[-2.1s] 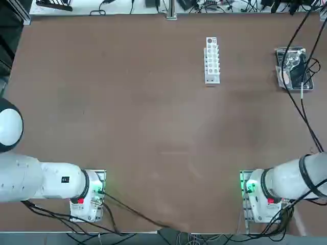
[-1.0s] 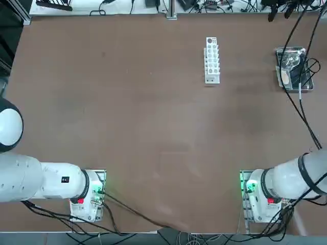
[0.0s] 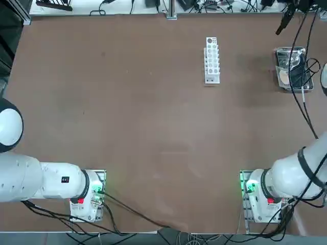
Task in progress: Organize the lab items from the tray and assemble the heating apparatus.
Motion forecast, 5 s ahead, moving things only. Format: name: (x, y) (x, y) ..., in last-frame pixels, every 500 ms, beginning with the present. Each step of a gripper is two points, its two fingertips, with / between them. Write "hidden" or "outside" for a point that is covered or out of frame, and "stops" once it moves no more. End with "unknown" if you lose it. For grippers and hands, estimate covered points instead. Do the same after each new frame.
right gripper: (277, 34)/(283, 26) (276, 43)/(280, 30) (277, 49)/(279, 36) (277, 51)/(279, 40) (278, 52)/(279, 41) (279, 53)/(280, 42) (280, 55)/(280, 44) (280, 56)/(281, 45) stops

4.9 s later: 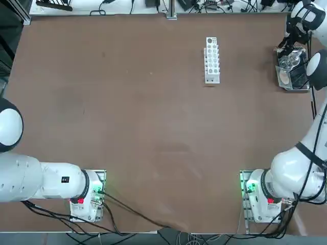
clear glass test tube: (286, 51) (286, 51) (286, 51) (286, 51) (286, 52) (286, 52) (287, 52) (288, 52) (289, 49) (290, 43) (291, 37)
right gripper: (279, 57)/(279, 47) (279, 57)/(279, 47) (279, 56)/(279, 47) (279, 55)/(279, 47) (278, 55)/(278, 47) (278, 55)/(278, 48) (279, 54)/(278, 49) (279, 53)/(278, 48) (280, 50)/(279, 45) (281, 44)/(281, 39) (283, 38)/(282, 32)

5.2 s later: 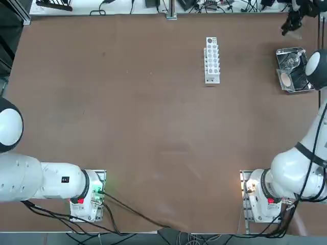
clear glass test tube: (292, 34) (272, 22) (252, 11) (235, 7) (220, 10) (215, 14) (213, 19) (213, 23) (212, 27) stops
right gripper: (284, 35)/(283, 29) outside outside outside outside (214, 4)/(213, 1) (213, 9)/(212, 5) (213, 14)/(212, 9) stops

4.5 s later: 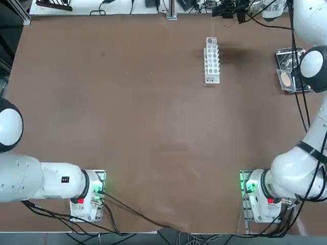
clear glass test tube: (213, 27) (212, 27) (211, 27) (211, 29) (211, 32) (211, 34) (211, 37) (211, 38) (211, 39) stops
right gripper: (213, 16)/(212, 11) (212, 16)/(212, 11) (212, 17)/(211, 11) (211, 18)/(211, 13) (211, 22)/(211, 16) (211, 24)/(211, 19) (211, 28)/(211, 22) (212, 29)/(211, 22) (212, 30)/(211, 24) (211, 33)/(210, 26) (211, 34)/(210, 26)

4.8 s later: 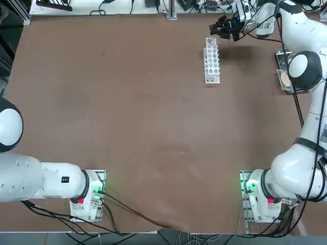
right gripper: (211, 34)/(210, 27) (212, 34)/(211, 25) (213, 35)/(212, 23) (215, 31)/(214, 18) (225, 20)/(224, 8) (245, 16)/(242, 7) (261, 15)/(258, 5) (270, 15)/(266, 5) (276, 14)/(273, 5) (282, 14)/(280, 7) (288, 16)/(286, 11)

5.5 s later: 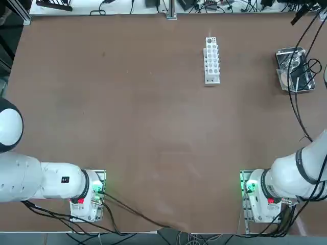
right gripper: (293, 24)/(291, 22) (295, 36)/(293, 34) (296, 45)/(295, 43) (295, 50)/(294, 48) (296, 54)/(294, 53) (296, 57)/(294, 56) (296, 58)/(294, 57) (295, 59)/(294, 57) stops

